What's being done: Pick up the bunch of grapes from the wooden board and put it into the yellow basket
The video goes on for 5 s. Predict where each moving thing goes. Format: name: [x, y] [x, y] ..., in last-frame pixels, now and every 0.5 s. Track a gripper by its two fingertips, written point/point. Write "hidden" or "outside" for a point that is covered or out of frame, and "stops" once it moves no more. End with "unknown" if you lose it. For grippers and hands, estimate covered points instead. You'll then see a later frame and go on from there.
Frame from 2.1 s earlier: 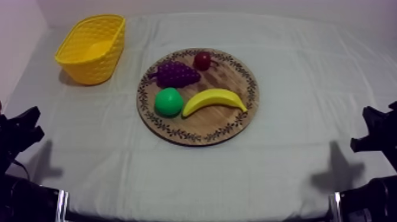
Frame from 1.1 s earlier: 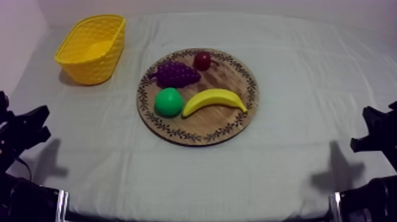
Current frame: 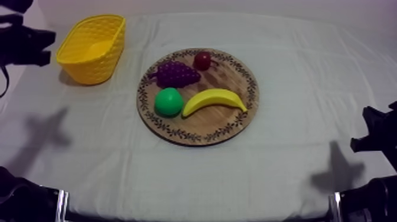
robot's left gripper: [53, 39]/[53, 39] [69, 16]/[69, 16] [103, 5]/[103, 5] [142, 3]/[142, 3] [154, 12]/[154, 12] [148, 21]/[153, 36] [145, 20]/[157, 53] [155, 37]/[167, 67] [165, 50]/[176, 80] [169, 59]/[180, 87] [169, 62]/[179, 88]

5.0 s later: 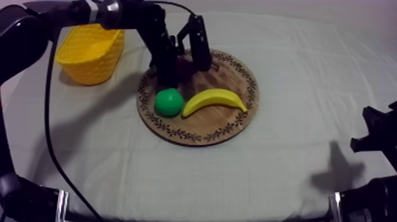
purple bunch of grapes: [177, 71] [177, 71] [172, 68] [160, 60] [143, 47] [106, 51] [83, 49] [75, 32] [81, 35] [91, 43] [97, 47]
robot's left gripper: [169, 62]/[179, 88] [169, 65]/[179, 85] [166, 61]/[176, 81] [160, 51]/[170, 74] [136, 44]/[154, 65] [98, 46]/[124, 53] [66, 62]/[91, 57] [64, 36]/[88, 30] [77, 32]/[100, 30] [85, 43]/[106, 41] [82, 43]/[110, 40]

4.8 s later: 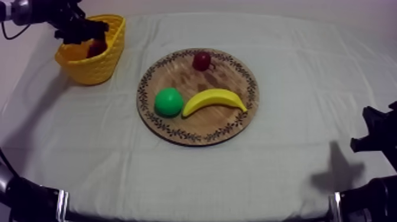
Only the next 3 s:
robot's left gripper: [83, 43]/[109, 41] [80, 39]/[105, 35] [54, 44]/[64, 40] [44, 97]/[45, 97] [41, 105]/[42, 105] [41, 111]/[41, 111] [42, 112]/[42, 112]

